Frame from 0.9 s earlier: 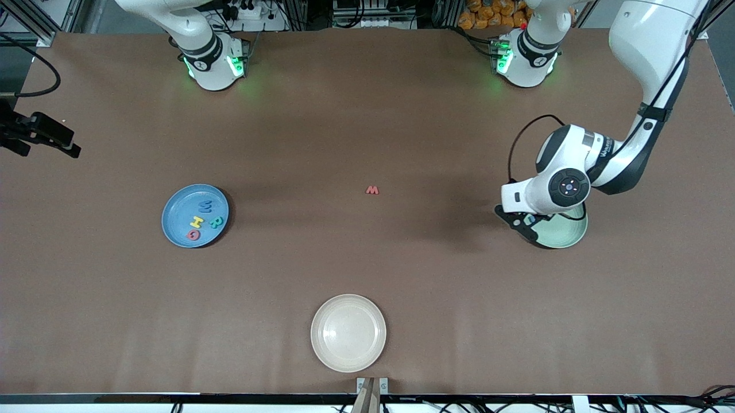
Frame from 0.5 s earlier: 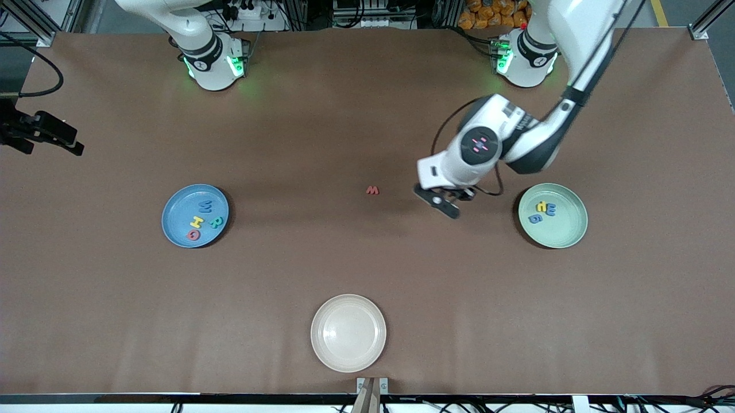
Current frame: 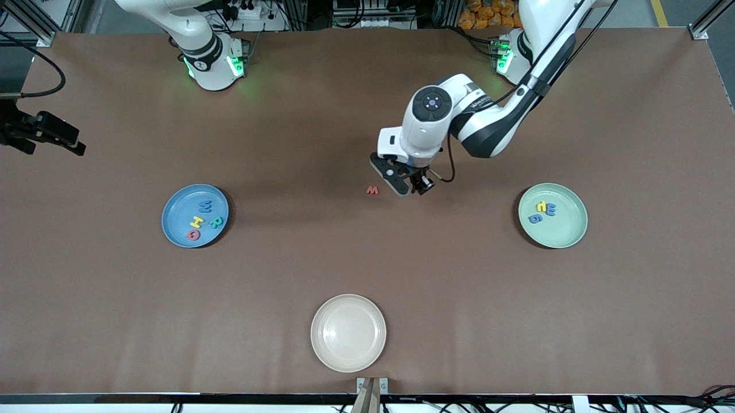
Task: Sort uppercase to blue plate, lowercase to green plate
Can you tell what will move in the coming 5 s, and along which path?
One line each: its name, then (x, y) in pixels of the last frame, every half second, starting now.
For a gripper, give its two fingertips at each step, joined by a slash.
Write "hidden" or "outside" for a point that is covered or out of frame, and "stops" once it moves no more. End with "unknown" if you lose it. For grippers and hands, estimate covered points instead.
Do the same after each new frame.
robot's left gripper: (399, 176)/(413, 191) (379, 175)/(386, 195) (370, 170)/(375, 193) (373, 171)/(376, 193) (371, 173)/(374, 196) (372, 178)/(375, 201) (369, 182)/(371, 198) (368, 188)/(369, 196) (372, 194)/(373, 201) (398, 200)/(400, 208) (460, 203)/(461, 212)
robot's right gripper: (37, 150)/(83, 151) (37, 150)/(83, 151) (38, 150)/(84, 151) (38, 150)/(84, 151) (38, 150)/(84, 151) (38, 150)/(84, 151) (38, 150)/(84, 151) (38, 154)/(84, 155) (45, 166)/(90, 168) (49, 168)/(94, 170) (54, 169)/(99, 170)

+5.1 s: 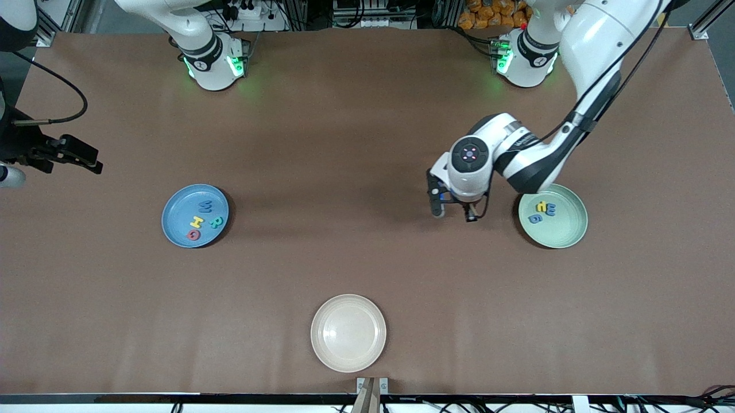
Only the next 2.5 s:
red letter w: hidden (531, 216) hidden hidden hidden (571, 219)
robot's left gripper: (466, 202)/(468, 210) (519, 199)/(521, 208) (556, 199)/(558, 209) (561, 200)/(568, 223) (587, 196)/(618, 223) (607, 169)/(652, 174)

